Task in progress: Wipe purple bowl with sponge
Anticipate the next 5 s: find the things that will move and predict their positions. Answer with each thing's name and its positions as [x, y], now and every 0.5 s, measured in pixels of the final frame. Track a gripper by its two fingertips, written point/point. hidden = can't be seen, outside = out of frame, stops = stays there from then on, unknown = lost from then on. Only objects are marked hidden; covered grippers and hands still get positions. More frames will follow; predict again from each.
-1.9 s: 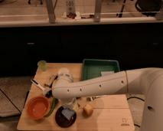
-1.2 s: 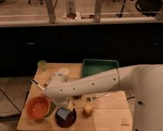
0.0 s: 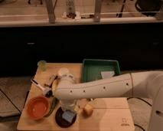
blue sponge: [69, 116] [64, 114] [60, 121] [66, 119] [66, 117] [63, 117] [64, 122] [67, 119] [65, 116] [59, 119] [62, 123]
robot's right gripper: [70, 113]/[68, 113] [66, 111]/[64, 111] [60, 118]/[59, 118] [66, 120]/[65, 120] [69, 113]/[67, 113] [61, 113]/[60, 113] [61, 120]/[60, 121] [72, 117]/[71, 117] [66, 113]/[65, 113] [56, 116]/[54, 116] [62, 123]/[61, 124]

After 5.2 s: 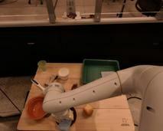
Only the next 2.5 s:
blue sponge: [65, 124] [65, 117] [66, 112] stops
robot's right gripper: [64, 123]/[63, 123] [68, 111]/[67, 111] [65, 110]/[64, 110] stops

